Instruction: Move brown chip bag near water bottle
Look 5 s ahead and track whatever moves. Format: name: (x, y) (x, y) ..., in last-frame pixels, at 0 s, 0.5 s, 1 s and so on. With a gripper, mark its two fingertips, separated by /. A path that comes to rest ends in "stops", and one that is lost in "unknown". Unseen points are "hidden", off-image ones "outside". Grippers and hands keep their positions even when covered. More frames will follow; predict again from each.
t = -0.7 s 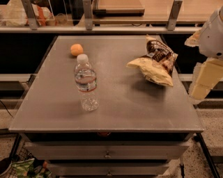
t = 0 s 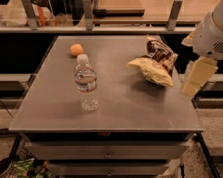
brown chip bag: (155, 63) (155, 63) (155, 63) (155, 63) (155, 63) (155, 63) (155, 63) (155, 62) (152, 64) (144, 72) (131, 79)
robot gripper: (185, 98)/(183, 43) (166, 95)/(176, 47) (155, 96)/(172, 52) (149, 92)/(170, 50) (143, 88)/(166, 49) (140, 85)/(163, 50) (141, 87)/(163, 55) (147, 78)/(159, 60) (149, 72)/(155, 65) (141, 75)/(146, 68) (128, 81)/(133, 72)

